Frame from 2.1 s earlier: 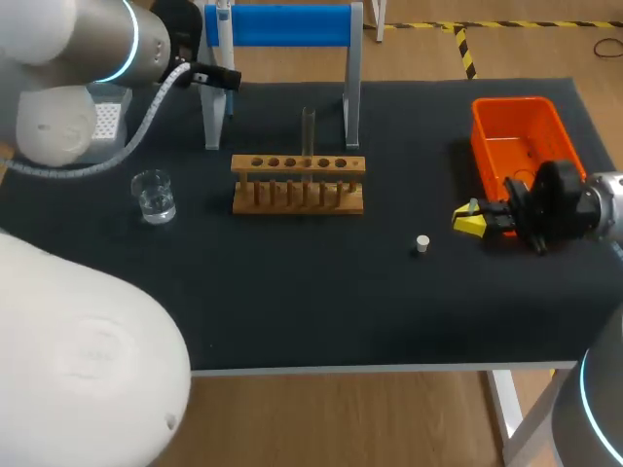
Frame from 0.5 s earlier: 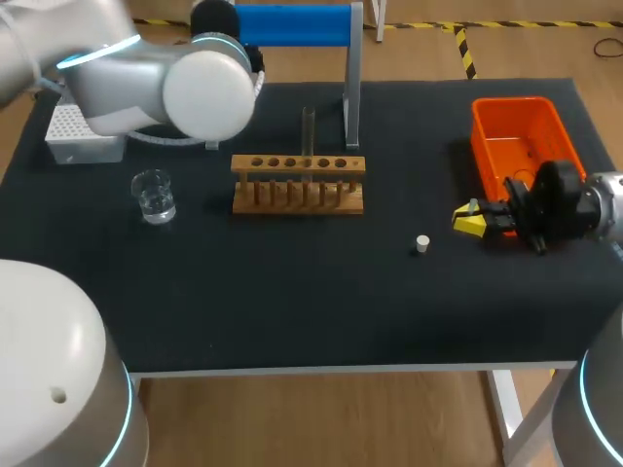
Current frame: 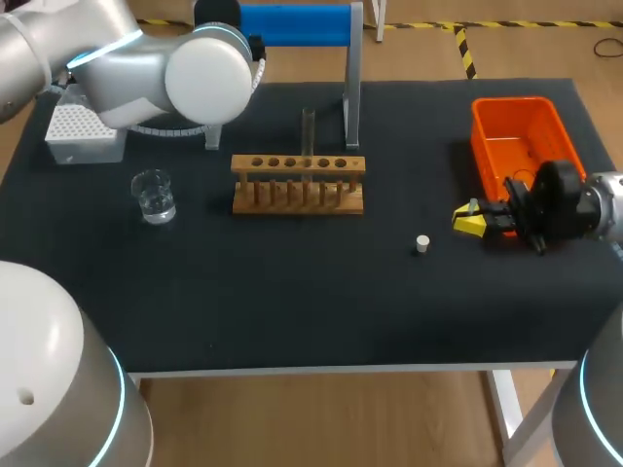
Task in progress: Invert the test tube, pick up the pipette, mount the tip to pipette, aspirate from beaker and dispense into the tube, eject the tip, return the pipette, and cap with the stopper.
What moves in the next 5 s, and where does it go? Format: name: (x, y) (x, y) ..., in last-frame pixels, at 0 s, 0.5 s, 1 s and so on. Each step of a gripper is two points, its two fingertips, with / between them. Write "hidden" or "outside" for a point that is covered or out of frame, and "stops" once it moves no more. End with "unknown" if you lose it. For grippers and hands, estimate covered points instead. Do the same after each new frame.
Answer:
white and blue pipette: hidden (226, 49) (226, 49) (226, 48) (226, 46) (227, 44) (227, 32) (214, 35) (207, 35) (221, 47) (246, 58)
robot's left gripper: (199, 37)/(246, 38) (208, 30)/(241, 31) (214, 28)/(237, 29) (215, 27)/(238, 27) (214, 26)/(236, 26) (217, 21)/(230, 21) outside outside/(227, 1) (205, 1)/(217, 4) (225, 10)/(235, 17) (254, 24)/(260, 33)

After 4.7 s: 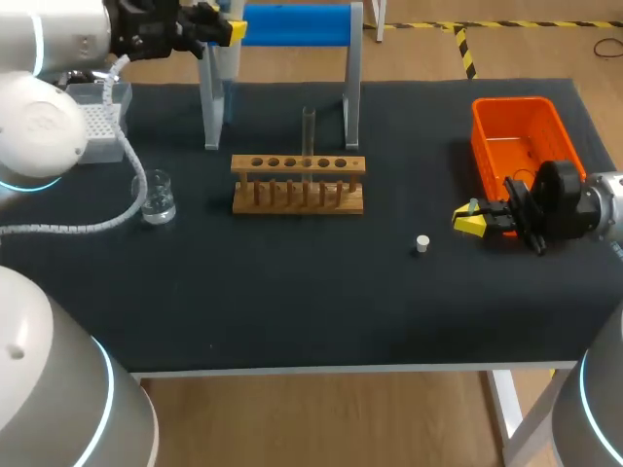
white and blue pipette: (228, 53) (258, 61) (291, 53) (317, 48) (332, 47) stops
translucent blue pipette tip: (470, 212) (470, 212) (470, 212) (470, 212) (470, 212) (470, 212) (470, 212) (464, 211) (447, 208) (430, 205) (398, 193)
robot's left gripper: (235, 17)/(244, 25) (267, 30)/(271, 39) (300, 18)/(305, 27) (328, 10)/(332, 18) (346, 10)/(350, 18) stops
robot's right gripper: (452, 222)/(451, 219) (452, 222)/(451, 219) (452, 222)/(451, 219) (452, 222)/(451, 219) (452, 222)/(451, 219) (452, 222)/(451, 219) (452, 222)/(451, 219) (452, 222)/(451, 219) (450, 222)/(449, 219) (414, 215)/(413, 212) (368, 202)/(367, 199)

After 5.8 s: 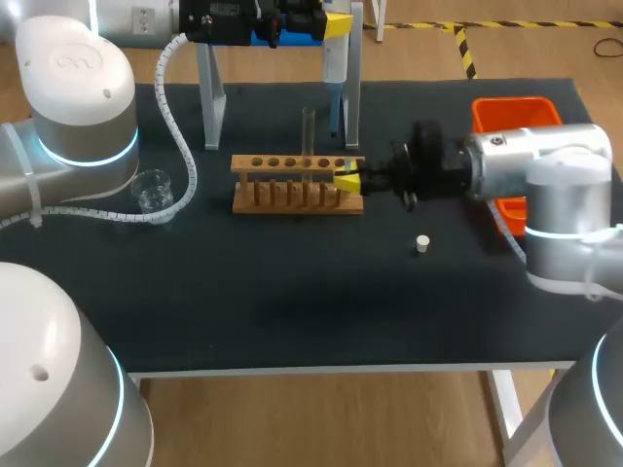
translucent blue pipette tip: (348, 174) (336, 170) (334, 164) (333, 160) (333, 157) (332, 153) (333, 150) (333, 148) stops
robot's right gripper: (331, 181)/(330, 178) (319, 177)/(318, 175) (316, 171)/(316, 169) (316, 167)/(316, 165) (317, 164)/(317, 161) (315, 162)/(315, 159) (315, 160)/(315, 157) stops

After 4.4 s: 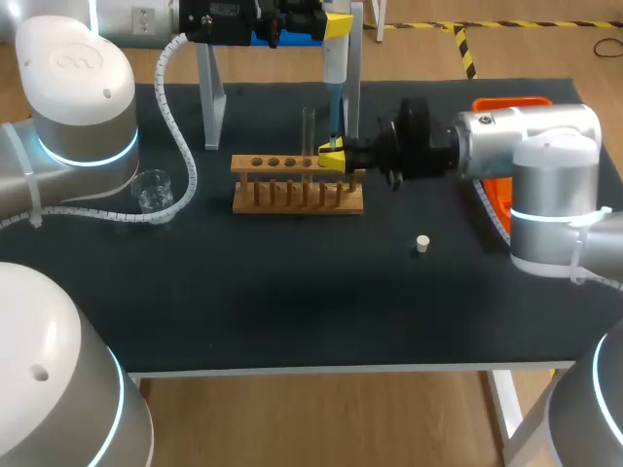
robot's right gripper: (315, 158)/(315, 155) (317, 155)/(316, 153) (316, 154)/(316, 151) (313, 153)/(313, 151) (313, 150)/(313, 147) (312, 148)/(312, 145) (313, 143)/(313, 140) (314, 133)/(314, 130) (315, 143)/(314, 127) (338, 186)/(334, 148) (366, 208)/(360, 168)

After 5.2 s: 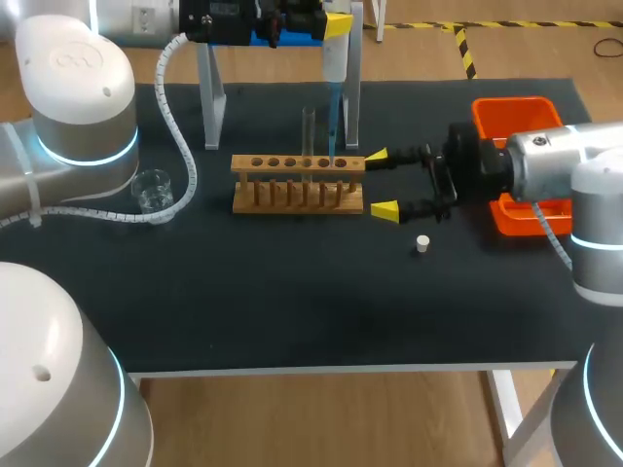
white and blue pipette: (336, 48) (335, 47) (305, 48) (233, 55) (165, 62) (135, 67) (130, 65) (128, 67) (127, 70) stops
translucent blue pipette tip: (332, 146) (330, 145) (302, 146) (238, 150) (182, 155) (156, 153) (150, 152) stops
robot's left gripper: (347, 10)/(351, 18) (347, 10)/(351, 18) (319, 10)/(325, 18) (234, 18)/(242, 25) (162, 31)/(170, 38) (134, 32)/(142, 40) (129, 31)/(138, 38) (126, 33)/(136, 40) (124, 37)/(134, 44) stops

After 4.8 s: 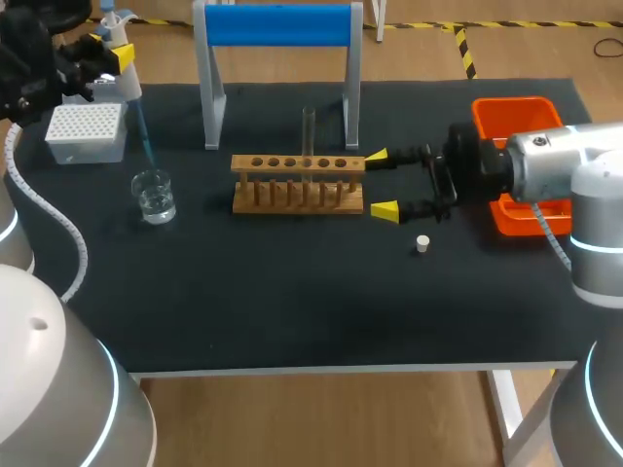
white and blue pipette: (126, 73) (126, 73) (126, 73) (126, 73) (126, 73) (126, 73) (126, 73) (126, 75) (128, 86) (128, 98) (131, 106)
translucent blue pipette tip: (150, 156) (150, 156) (150, 156) (150, 156) (150, 156) (150, 156) (150, 156) (150, 157) (149, 163) (149, 171) (151, 178)
robot's left gripper: (121, 40)/(131, 47) (121, 40)/(131, 47) (121, 40)/(131, 47) (121, 40)/(131, 47) (121, 40)/(131, 47) (121, 40)/(131, 47) (121, 40)/(131, 47) (121, 40)/(131, 47) (125, 57)/(135, 65) (125, 69)/(134, 77) (129, 80)/(138, 88)
robot's right gripper: (367, 208)/(361, 168) (367, 208)/(360, 168) (318, 214)/(321, 177) (265, 215)/(276, 175) (226, 212)/(241, 173) (204, 215)/(221, 176) (197, 216)/(215, 178) stops

